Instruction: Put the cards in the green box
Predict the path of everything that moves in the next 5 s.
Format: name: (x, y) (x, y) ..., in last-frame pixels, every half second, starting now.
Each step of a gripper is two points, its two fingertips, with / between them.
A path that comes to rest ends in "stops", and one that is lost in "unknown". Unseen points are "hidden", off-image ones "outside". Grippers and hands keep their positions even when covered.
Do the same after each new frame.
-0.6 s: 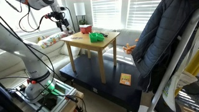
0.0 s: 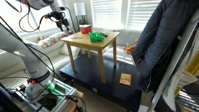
gripper: (69, 30)/(63, 31) (69, 30)/(63, 31) (69, 30)/(63, 31) (70, 30)/(65, 31) (79, 28)/(74, 29) (87, 28)/(82, 28) (91, 29)/(85, 29) (91, 29)/(86, 29) (92, 31)/(87, 30) (94, 32)/(89, 31) (96, 32)/(90, 32)

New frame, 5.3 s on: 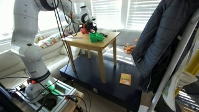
small stack of cards: (94, 32) (94, 32) (94, 31) (93, 27) (92, 26) (92, 28) (92, 32) (92, 35) (93, 36) (93, 37) hidden
gripper: (96, 33)/(91, 32) (96, 33)/(92, 33) (95, 33)/(91, 33) (94, 28)/(89, 27) (93, 25)/(89, 24) (92, 28)/(88, 27) (91, 34)/(89, 32) (93, 37)/(92, 35) (94, 37)/(93, 35) (93, 35)/(92, 32) (89, 29)/(87, 26)

